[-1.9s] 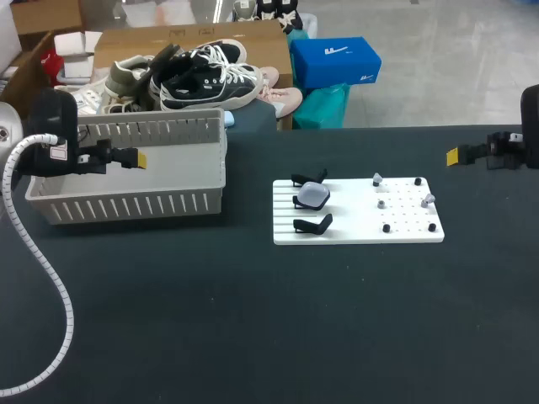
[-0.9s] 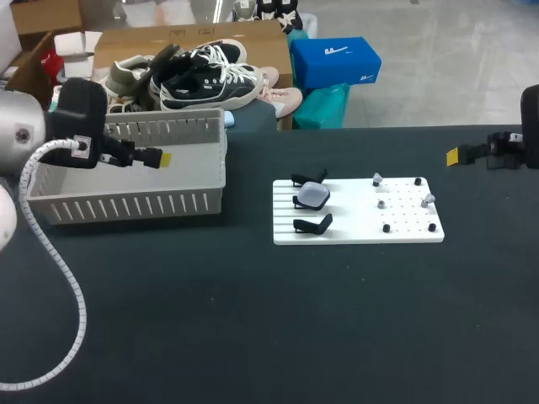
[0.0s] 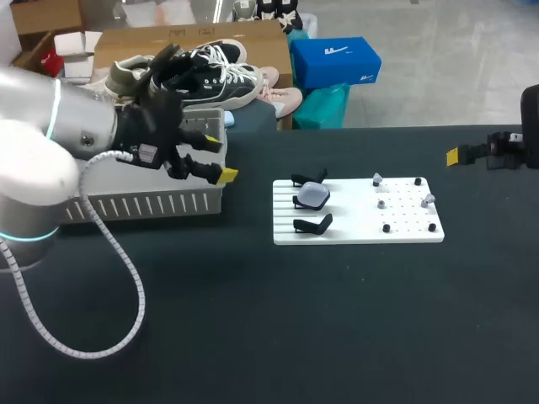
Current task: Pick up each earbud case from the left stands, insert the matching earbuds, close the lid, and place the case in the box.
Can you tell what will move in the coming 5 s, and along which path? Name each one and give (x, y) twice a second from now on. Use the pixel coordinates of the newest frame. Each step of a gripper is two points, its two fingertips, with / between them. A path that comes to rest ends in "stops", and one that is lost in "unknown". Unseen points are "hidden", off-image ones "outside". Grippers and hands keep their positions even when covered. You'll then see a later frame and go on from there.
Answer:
robot's left gripper: (218, 148)/(233, 175) (223, 146)/(233, 171) (237, 149)/(243, 179) (275, 157)/(277, 187) (289, 165)/(294, 196) (292, 173)/(298, 204) (299, 176)/(305, 208) (302, 181)/(307, 208) (306, 188)/(309, 204) stops

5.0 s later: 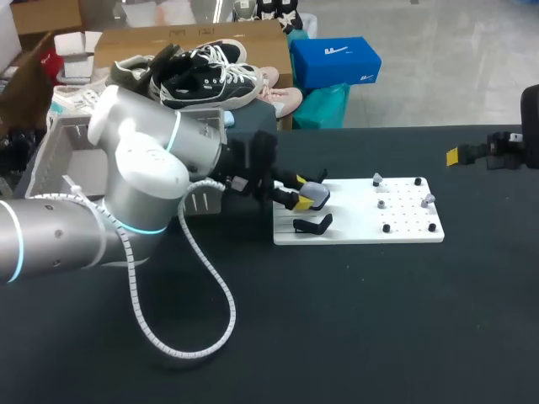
lavender earbud case: (313, 194) (313, 194) (313, 191) (313, 183) (328, 164) (342, 154) (356, 159) (357, 163) (358, 167) (352, 158) (342, 146)
robot's left gripper: (308, 189)/(310, 204) (307, 191)/(309, 203) (307, 192)/(308, 201) (309, 182)/(309, 191) (321, 158)/(322, 166) (339, 151)/(339, 160) (351, 158)/(350, 167) (354, 164)/(352, 173) (352, 165)/(351, 175) (348, 160)/(348, 170) (334, 147)/(334, 158)
robot's right gripper: (450, 160)/(487, 163) (450, 160)/(487, 163) (450, 160)/(487, 163) (450, 160)/(487, 163) (429, 172)/(464, 169) (388, 180)/(422, 172) (370, 175)/(403, 168) (365, 171)/(397, 165) (365, 168)/(397, 162) (386, 153)/(419, 145) (428, 176)/(462, 163)

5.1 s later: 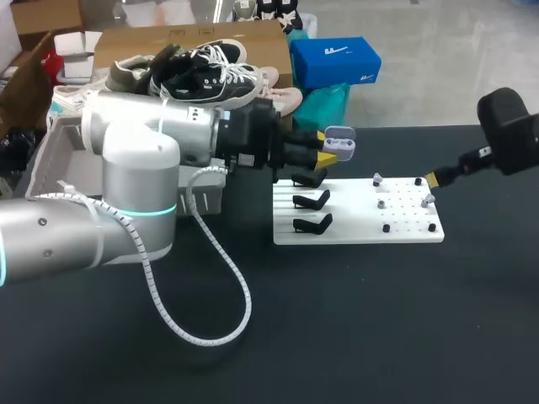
robot's right gripper: (431, 181)/(465, 167) (436, 190)/(471, 174) (435, 203)/(468, 181) (422, 212)/(455, 188) (427, 210)/(445, 198) (422, 208)/(441, 197) (423, 205)/(439, 195) (424, 207)/(439, 198) (426, 205)/(436, 200) (428, 204)/(434, 201) (428, 192)/(434, 190)

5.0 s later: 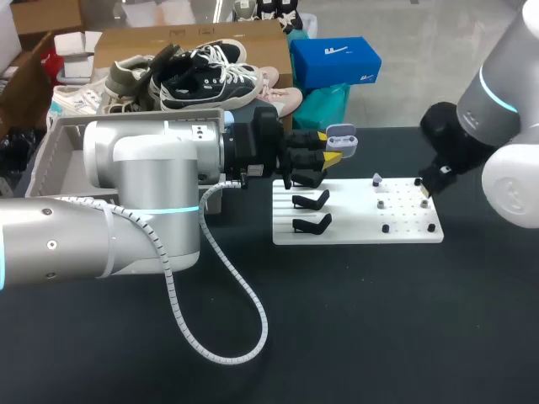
lavender earbud: hidden hidden hidden hidden hidden (410, 146) (390, 138) (363, 129) (351, 129) (348, 131) (347, 132)
robot's right gripper: (428, 192)/(434, 190) (425, 195)/(431, 192) (428, 198)/(434, 195) (433, 192)/(441, 189) (433, 175)/(443, 175) (422, 161)/(432, 162) (384, 140)/(393, 142) (361, 131)/(370, 134) (347, 129)/(355, 132) stops

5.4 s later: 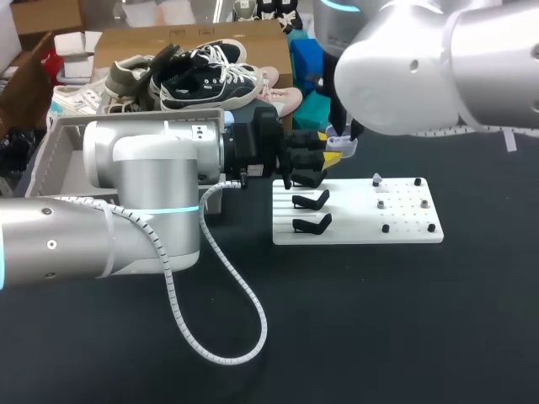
robot's right gripper: (345, 134)/(353, 136) (344, 135)/(352, 137) (341, 138)/(356, 142) (337, 136)/(374, 150) (373, 164)/(407, 172) (374, 180)/(410, 184) (368, 182)/(398, 186) (357, 177)/(403, 185) (360, 186)/(406, 197) (383, 191)/(405, 197) (374, 180)/(395, 185)

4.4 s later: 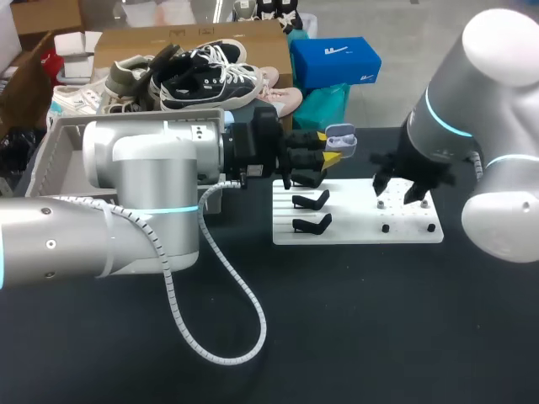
lavender earbud: hidden hidden (377, 178) (377, 178) (377, 178) (377, 178) (377, 178) (377, 178) (381, 175) (402, 173) hidden
robot's right gripper: (382, 193)/(405, 200) (375, 182)/(397, 187) (369, 178)/(390, 183) (369, 176)/(389, 182) (366, 178)/(387, 184) (369, 180)/(385, 185) (371, 182)/(383, 185) (372, 182)/(383, 185) (375, 180)/(382, 182) (397, 176)/(404, 178) (413, 187)/(421, 188)

